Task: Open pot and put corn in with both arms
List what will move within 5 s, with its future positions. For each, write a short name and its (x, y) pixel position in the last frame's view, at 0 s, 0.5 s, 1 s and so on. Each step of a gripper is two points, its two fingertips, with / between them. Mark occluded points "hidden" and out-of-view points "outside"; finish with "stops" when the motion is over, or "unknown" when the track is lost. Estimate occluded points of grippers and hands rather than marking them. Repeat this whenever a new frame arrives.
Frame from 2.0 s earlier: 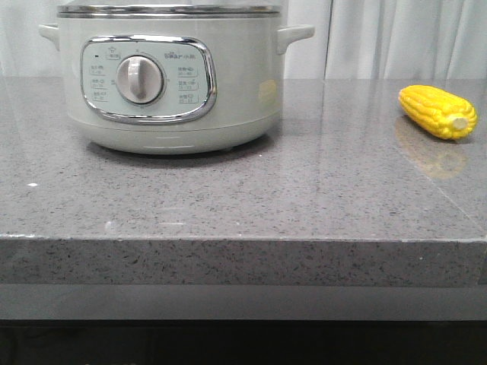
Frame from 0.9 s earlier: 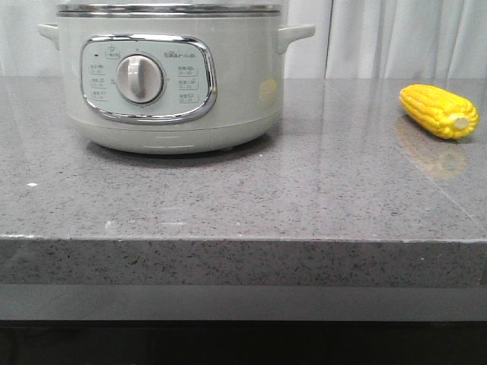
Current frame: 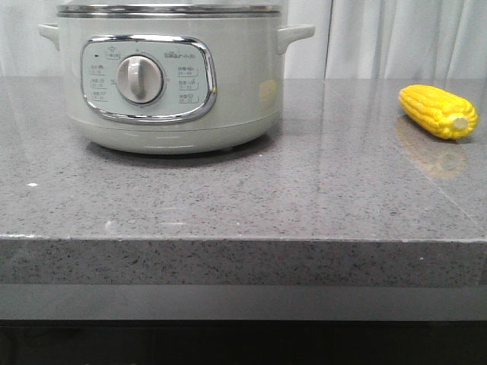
robot's right gripper: outside outside outside outside outside outside outside outside outside outside (472, 33)/outside

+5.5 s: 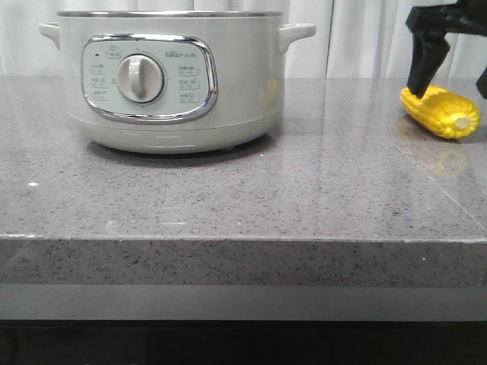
yellow corn cob: (438, 112) (440, 112) (422, 56) hidden hidden hidden hidden hidden hidden hidden hidden
robot's right gripper: (426, 80)/(482, 84) (421, 115)/(462, 118) (407, 62)/(440, 64) outside outside (193, 14)/(226, 20) (186, 12)/(232, 21) outside outside outside outside

